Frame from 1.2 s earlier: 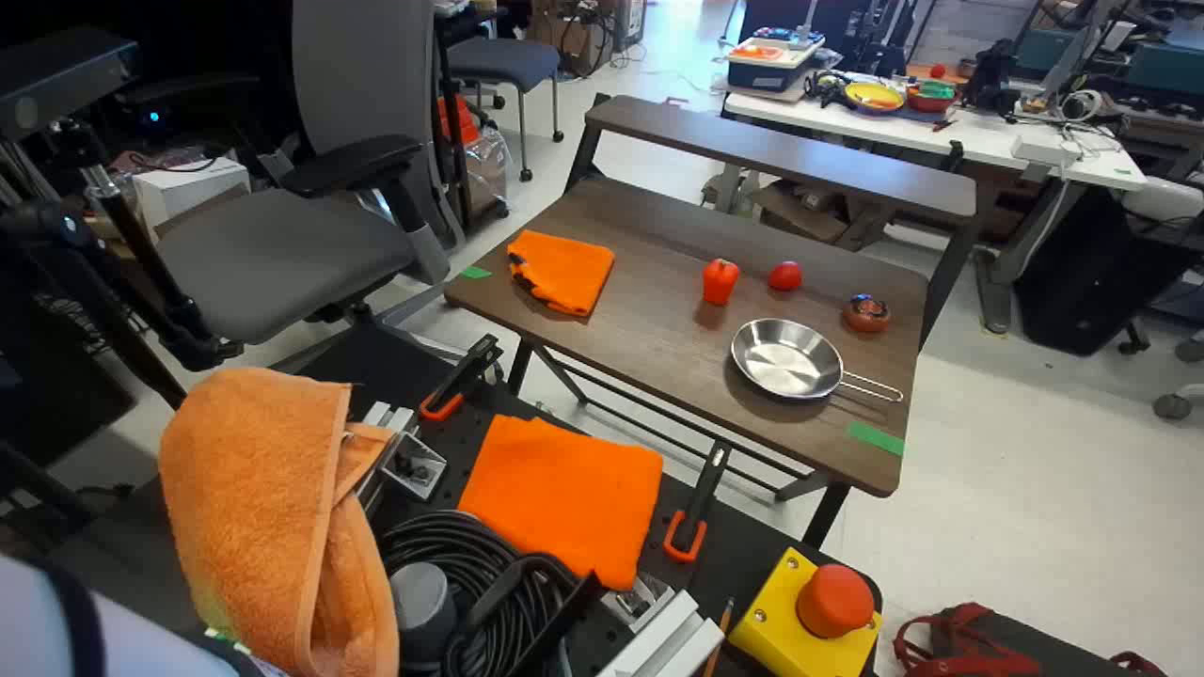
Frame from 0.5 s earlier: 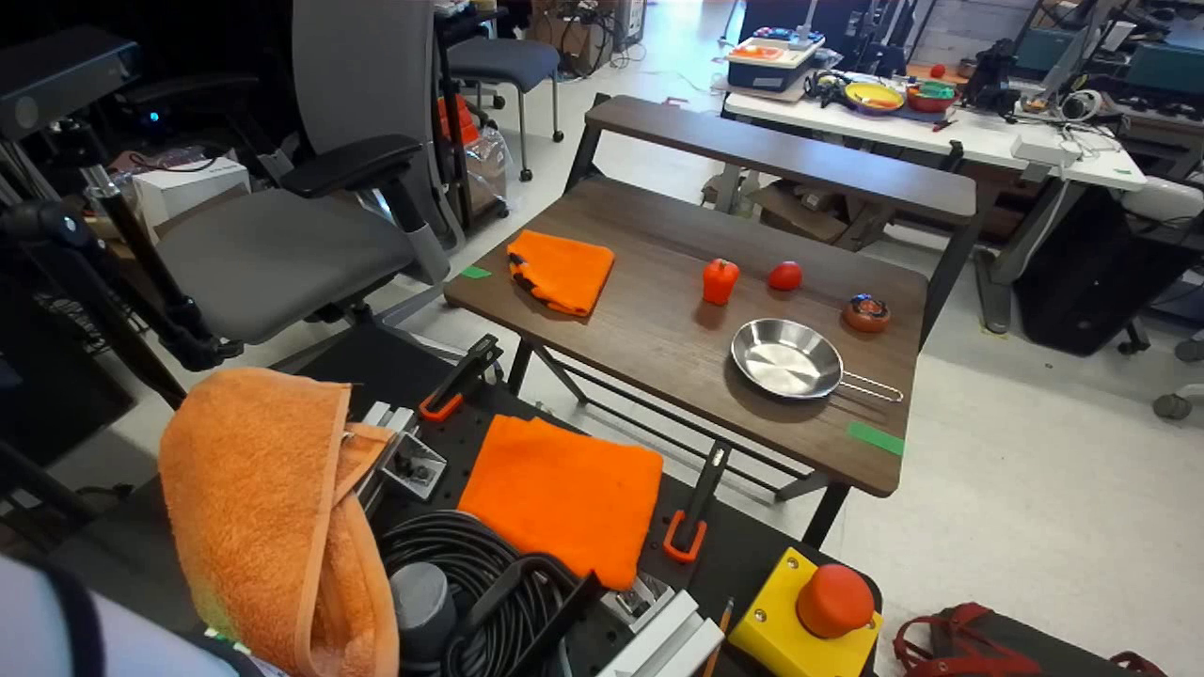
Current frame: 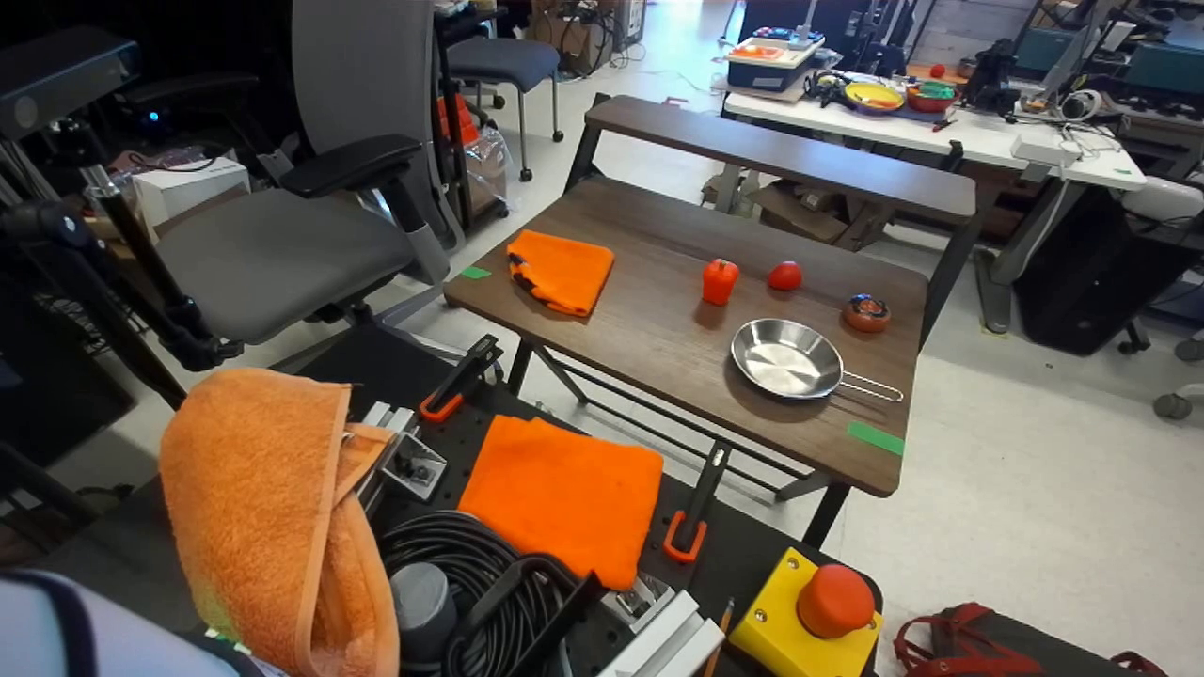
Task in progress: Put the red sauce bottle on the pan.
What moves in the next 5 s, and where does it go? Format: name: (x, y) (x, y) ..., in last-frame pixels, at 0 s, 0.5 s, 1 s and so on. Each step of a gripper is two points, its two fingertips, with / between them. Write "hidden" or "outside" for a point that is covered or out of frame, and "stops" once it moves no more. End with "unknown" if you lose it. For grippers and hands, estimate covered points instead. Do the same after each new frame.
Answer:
red pepper-shaped toy: (719, 282) (719, 282) (719, 282) (719, 282) (719, 282) (719, 282) (719, 282) (719, 282) (717, 281) (730, 282) (748, 284)
gripper: outside outside (737, 64)/(662, 41) (746, 138)/(680, 116) (756, 193)/(695, 174) (763, 233)/(703, 217) (760, 256)/(701, 243) (758, 275)/(699, 264) (737, 281)/(698, 274) (736, 262)/(705, 257) (769, 242)/(735, 235)

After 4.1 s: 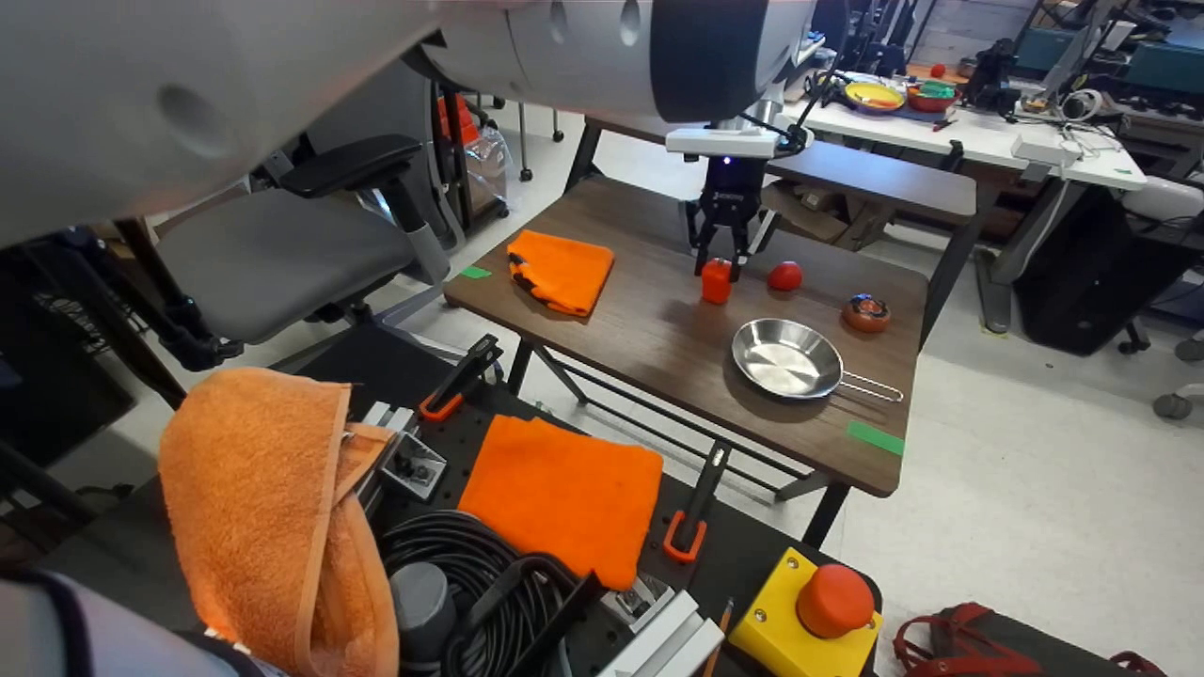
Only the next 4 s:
red pepper-shaped toy: (717, 280) (735, 282) (753, 284) (770, 287) (783, 303) (795, 320) (801, 335) (800, 343) (802, 351)
gripper: (733, 281)/(702, 276) (742, 246)/(710, 241) (778, 254)/(744, 245) (790, 293)/(755, 280) (802, 315)/(767, 301) (815, 325)/(781, 309) (818, 341)/(785, 325) (819, 347)/(786, 332) (830, 354)/(783, 334)

